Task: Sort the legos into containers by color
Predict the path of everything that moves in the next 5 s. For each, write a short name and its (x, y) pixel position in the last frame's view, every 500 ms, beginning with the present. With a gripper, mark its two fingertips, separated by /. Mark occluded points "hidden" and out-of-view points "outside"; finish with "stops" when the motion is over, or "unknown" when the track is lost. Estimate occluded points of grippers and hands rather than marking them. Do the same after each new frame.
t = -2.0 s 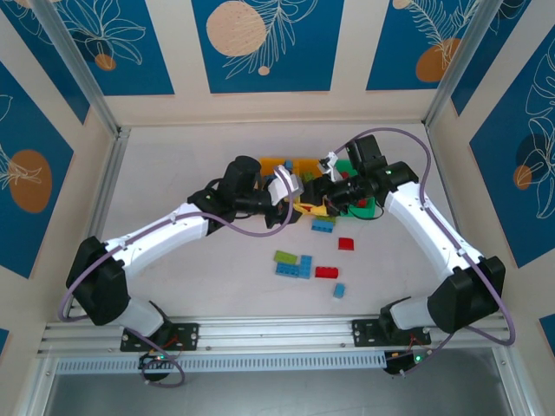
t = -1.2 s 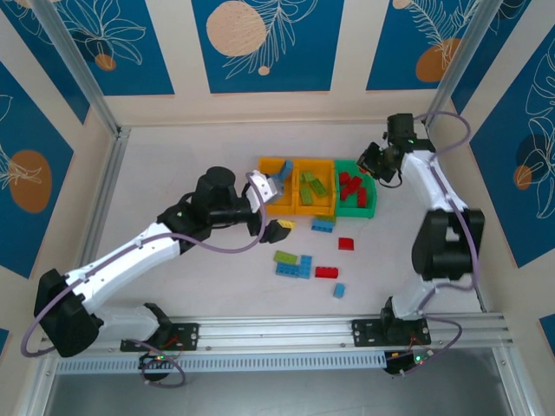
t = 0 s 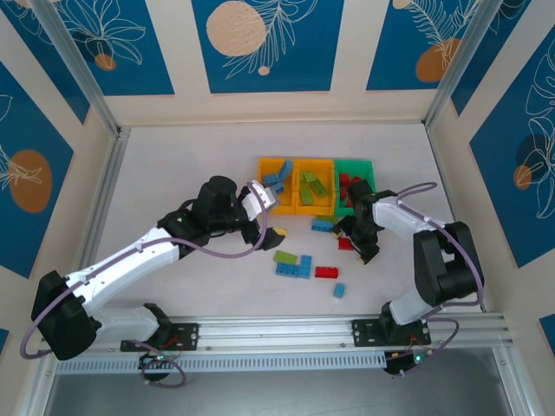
square red lego brick: (346, 244) (346, 244) hidden hidden (355, 183) (356, 183) (356, 183) hidden hidden hidden hidden
lime green lego brick: (285, 257) (285, 257) (285, 257) (285, 257) (285, 257) (285, 257) (286, 256) (289, 246) (292, 236) (294, 229) (294, 229)
robot's left gripper: (270, 202)/(285, 231) (268, 203)/(283, 233) (267, 204)/(283, 233) (266, 204)/(282, 234) (264, 212)/(278, 243) (289, 254)/(284, 288) (291, 265)/(287, 287) (292, 269)/(290, 281) (296, 250)/(295, 264) (290, 246)/(290, 268) (280, 246)/(283, 276)
robot's right gripper: (339, 238)/(359, 257) (340, 239)/(352, 257) (347, 243)/(352, 251) (350, 170)/(358, 175) (345, 172)/(362, 181) (362, 175)/(381, 188) (357, 178)/(375, 192) (356, 180)/(374, 194) (354, 184)/(372, 198) (351, 188)/(369, 202) (349, 188)/(366, 202)

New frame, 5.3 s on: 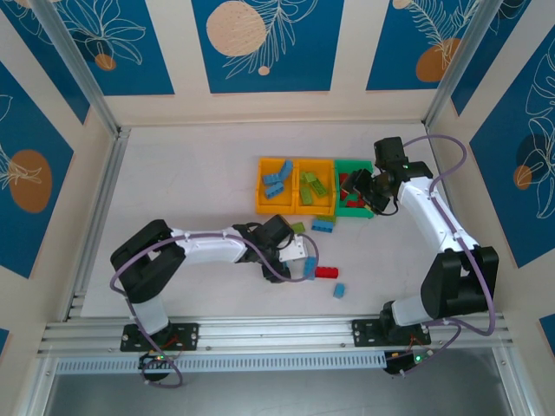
long blue lego brick: (282, 262) hidden hidden hidden (276, 175) hidden (277, 175) stops
robot's left gripper: (281, 253)/(286, 273) (278, 238)/(283, 253) (269, 162)/(282, 175) (257, 150)/(277, 170) (231, 193)/(247, 228) (227, 211)/(241, 245) (229, 210)/(243, 244) (229, 210)/(243, 244) (230, 212)/(243, 246) (234, 209)/(247, 243) (231, 209)/(246, 242)
robot's right gripper: (347, 190)/(364, 203) (336, 194)/(354, 206) (325, 195)/(344, 207) (310, 210)/(331, 218) (285, 226)/(309, 223) (281, 227)/(305, 222) (279, 229)/(302, 224) (281, 237)/(303, 233) (285, 236)/(303, 233) (310, 178)/(329, 180) (307, 174)/(337, 179)

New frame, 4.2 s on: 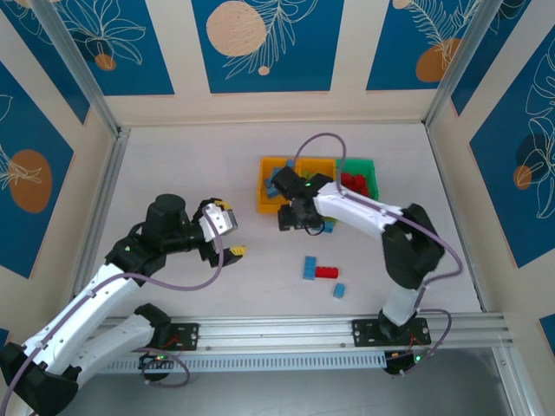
long blue lego brick: (323, 225) (323, 225) (323, 225) (322, 226) (321, 225) hidden (281, 177) (283, 180) stops
robot's left gripper: (232, 212)/(244, 246) (234, 211)/(247, 244) (234, 207)/(249, 240) (237, 206)/(251, 238) (235, 206)/(250, 239) (245, 206)/(257, 240) (241, 204)/(257, 234) (246, 204)/(262, 232) stops
robot's right gripper: (289, 225)/(307, 222) (305, 172)/(328, 175) (317, 192)/(347, 201) (310, 227)/(339, 236) (312, 223)/(332, 229) (298, 185)/(317, 190) (270, 169)/(298, 172) (317, 212)/(348, 221) (309, 218)/(338, 224) (309, 212)/(334, 218) (313, 221)/(339, 225)

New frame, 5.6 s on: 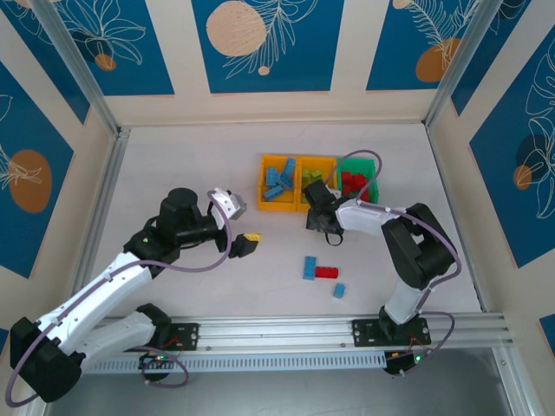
long blue lego brick: (310, 268) (310, 268) (310, 268) (309, 267) (307, 264) (306, 261) (304, 260) (305, 262) (298, 253) (288, 214) (284, 203)
robot's left gripper: (246, 206)/(261, 236) (250, 205)/(266, 232) (268, 216)/(286, 239) (293, 253)/(311, 276) (302, 253)/(318, 273) (282, 251)/(295, 268) (291, 255)/(299, 273) (295, 260)/(298, 272) (289, 261)/(291, 269) (276, 211)/(280, 218) (280, 210)/(284, 216)
robot's right gripper: (316, 222)/(333, 224) (316, 198)/(334, 203) (303, 175)/(332, 182) (359, 186)/(386, 204) (359, 189)/(386, 207) (359, 189)/(385, 207) (359, 189)/(385, 208) (358, 189)/(384, 208) (345, 188)/(369, 206) (305, 199)/(321, 214) (285, 206)/(291, 211)

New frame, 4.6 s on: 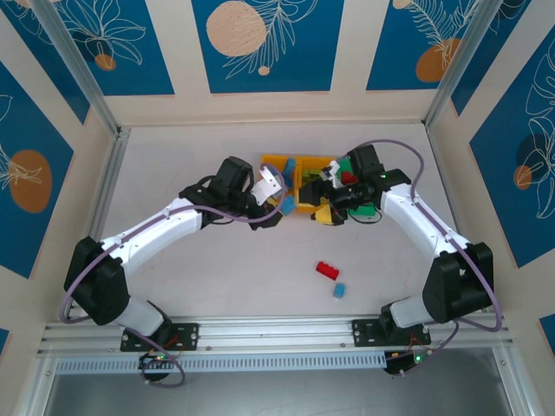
long blue lego brick: (286, 205) (284, 203) (277, 188) (272, 181) (270, 182) stops
long red lego brick: (327, 270) (327, 270) (327, 270) (327, 271) (327, 271) (327, 272) (342, 239) (360, 197) (359, 186) (353, 190) (353, 190)
robot's left gripper: (278, 210)/(282, 216) (280, 209)/(284, 216) (245, 192)/(267, 210) (243, 209)/(262, 225) (310, 254)/(306, 283) (326, 262)/(321, 279) (328, 262)/(327, 266) (359, 174)/(361, 178) (353, 176)/(360, 188) (300, 171)/(309, 185) (261, 218)/(268, 246)
robot's right gripper: (296, 203)/(312, 216) (284, 206)/(289, 210) (280, 174)/(286, 176) (282, 174)/(299, 178) (353, 176)/(376, 191) (363, 186)/(386, 203) (365, 185)/(387, 203) (382, 185)/(401, 207) (383, 195)/(403, 218) (343, 238)/(366, 256) (325, 279)/(348, 287)

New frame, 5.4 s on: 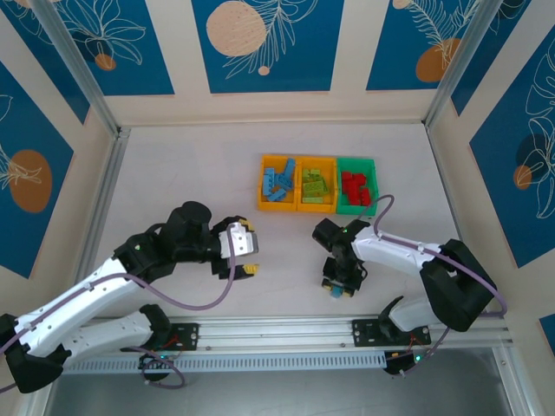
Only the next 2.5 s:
small blue lego brick: (336, 290) hidden hidden (286, 196) stops
robot's left gripper: (252, 232)/(256, 264) (247, 224)/(255, 263) (229, 210)/(251, 240) (186, 207)/(217, 221) (157, 208)/(189, 211) (160, 200)/(190, 201)
robot's right gripper: (331, 288)/(344, 292) (307, 214)/(313, 216) (281, 173)/(290, 174) (305, 173)/(325, 177) (365, 202)/(393, 208) (355, 195)/(384, 198)

